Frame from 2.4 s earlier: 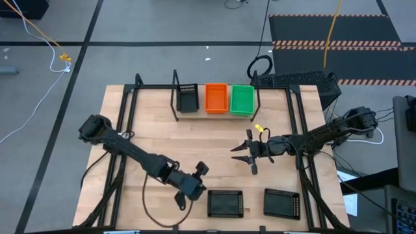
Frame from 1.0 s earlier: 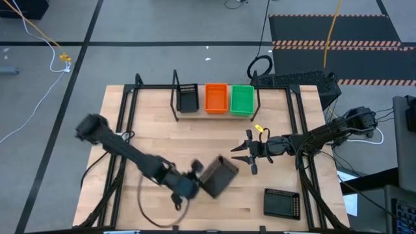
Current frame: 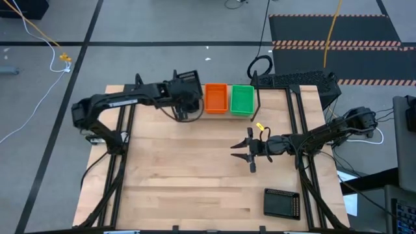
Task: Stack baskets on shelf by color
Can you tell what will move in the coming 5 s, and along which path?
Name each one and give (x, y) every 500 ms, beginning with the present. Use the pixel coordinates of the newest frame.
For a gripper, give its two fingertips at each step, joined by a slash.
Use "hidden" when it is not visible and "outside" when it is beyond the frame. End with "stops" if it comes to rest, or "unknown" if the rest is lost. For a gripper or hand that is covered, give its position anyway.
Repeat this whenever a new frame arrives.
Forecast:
black plastic basket: (188, 86) (188, 91) (188, 95) (188, 99) stops
black plastic basket: (281, 203) (281, 203) (281, 203) (281, 203) (281, 203) (281, 203) (281, 203) (281, 208) (281, 210) (279, 207) (268, 195)
robot's left gripper: (186, 99)/(186, 100) (183, 106)/(183, 106) (183, 103)/(183, 108) (185, 109)/(186, 114) (185, 106)/(186, 111) (207, 140)/(207, 145) (208, 153)/(207, 159) (207, 151)/(207, 157) (207, 151)/(206, 156) (213, 164)/(212, 170) (215, 163)/(214, 169)
robot's right gripper: (230, 153)/(230, 147) (230, 153)/(230, 148) (230, 153)/(230, 147) (231, 152)/(231, 147) (235, 153)/(235, 148) (252, 182)/(251, 176) (282, 193)/(283, 187) (279, 194)/(280, 189) (266, 184)/(267, 183) (289, 208)/(290, 207) (274, 201)/(275, 200)

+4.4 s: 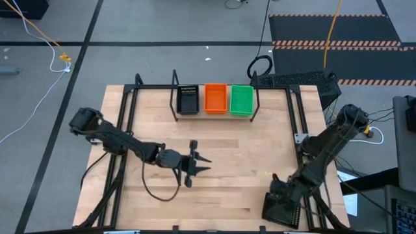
black plastic basket: (281, 210) (271, 197) (261, 187) (257, 186) (253, 184) (242, 168) (220, 130) (199, 91) (193, 88) (192, 93) (191, 98)
robot's left gripper: (211, 161)/(210, 166) (215, 163)/(214, 169) (215, 161)/(215, 167) (230, 171)/(228, 176) (235, 180)/(229, 187) (231, 181)/(228, 185) (219, 155)/(218, 155) (191, 103)/(191, 103) (182, 106)/(182, 107) (183, 105)/(183, 111) (189, 102)/(190, 108)
robot's right gripper: (284, 206)/(284, 206) (280, 205)/(280, 204) (239, 191)/(239, 191) (241, 187)/(240, 187) (251, 177)/(251, 177) (251, 177)/(251, 177) (251, 177)/(251, 177) (248, 175)/(248, 174) stops

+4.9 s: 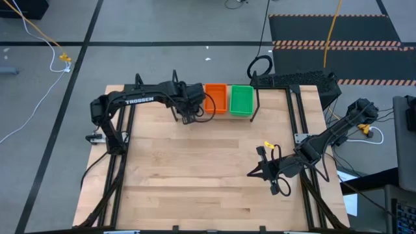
robot's left gripper: (188, 101)/(190, 108) (188, 107)/(188, 110) (195, 105)/(195, 108) (189, 107)/(191, 113) (187, 112)/(188, 119) (187, 106)/(190, 114) (199, 132)/(201, 139) (167, 124)/(170, 132) (157, 121)/(160, 128) (156, 122)/(158, 129) (161, 129)/(163, 136)
robot's right gripper: (248, 175)/(248, 175) (248, 175)/(248, 175) (248, 175)/(248, 175) (248, 175)/(248, 175) (248, 175)/(248, 175) (247, 171)/(247, 171) (244, 163)/(244, 163) (259, 152)/(259, 151) (259, 143)/(259, 143) (262, 144)/(262, 144) (262, 146)/(262, 146)

